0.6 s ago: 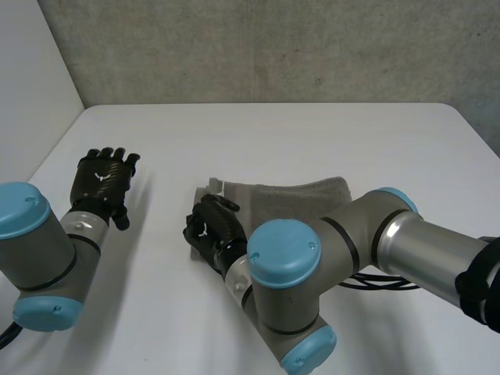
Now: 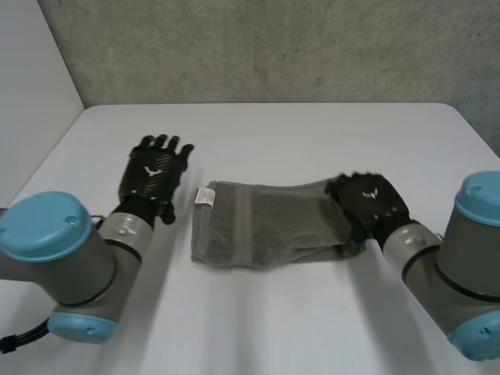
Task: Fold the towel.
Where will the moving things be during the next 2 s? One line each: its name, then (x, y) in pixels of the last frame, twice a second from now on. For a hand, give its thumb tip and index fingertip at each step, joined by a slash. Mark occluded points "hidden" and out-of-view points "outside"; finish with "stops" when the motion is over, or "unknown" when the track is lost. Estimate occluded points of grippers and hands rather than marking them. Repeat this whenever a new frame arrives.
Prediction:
gray towel: (276, 223) (269, 226) (263, 228) (257, 225) (257, 226)
left robot hand: (169, 221)/(191, 146) (175, 197)/(199, 116) (180, 175)/(203, 90) (182, 165)/(195, 77) (220, 227)/(236, 159)
right robot hand: (346, 250)/(327, 189) (313, 224)/(297, 179) (289, 205)/(272, 166) (299, 212)/(273, 144) (296, 243)/(281, 180)

